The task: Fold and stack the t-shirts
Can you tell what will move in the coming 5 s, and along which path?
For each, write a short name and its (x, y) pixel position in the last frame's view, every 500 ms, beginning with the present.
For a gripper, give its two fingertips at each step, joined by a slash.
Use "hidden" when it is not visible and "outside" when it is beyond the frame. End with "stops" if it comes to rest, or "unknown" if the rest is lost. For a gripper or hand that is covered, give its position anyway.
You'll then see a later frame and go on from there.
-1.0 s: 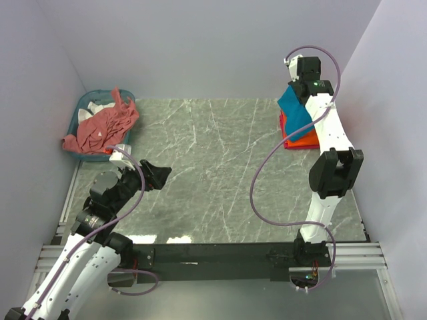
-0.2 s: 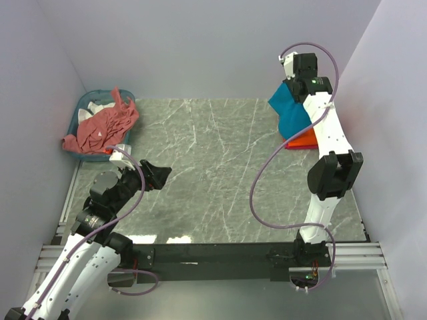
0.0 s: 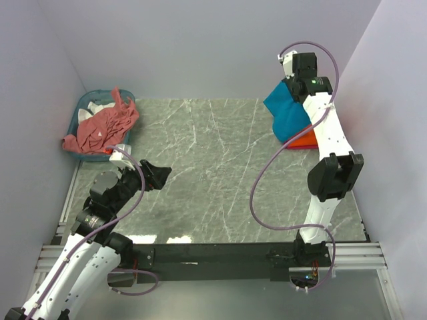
blue folded t-shirt: (292, 111) (298, 111) (303, 113) (298, 113) (293, 112) (301, 113) (306, 117) (309, 120) stops
robot's right gripper: (303, 95)/(303, 95) (311, 97)/(311, 97) (313, 100)/(313, 100) (306, 99)/(306, 99) (300, 96)/(300, 96) (312, 102)/(312, 102) (318, 103)/(318, 103) (324, 109)/(324, 109) (325, 111)/(325, 111) (327, 111)/(327, 111) (325, 115)/(336, 110)

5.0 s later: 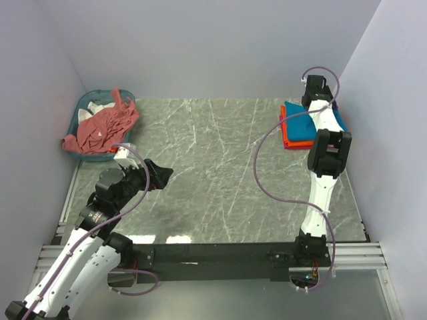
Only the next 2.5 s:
robot's left gripper: (154, 169)/(172, 169) (153, 166)/(172, 166) (149, 158)/(169, 158) (141, 150)/(164, 150) (129, 151)/(152, 149) (127, 154)/(150, 152)
robot's right gripper: (325, 114)/(336, 109) (321, 105)/(334, 101) (286, 128)/(297, 123) (288, 141)/(307, 133) (295, 141)/(319, 141) (303, 138)/(327, 143)

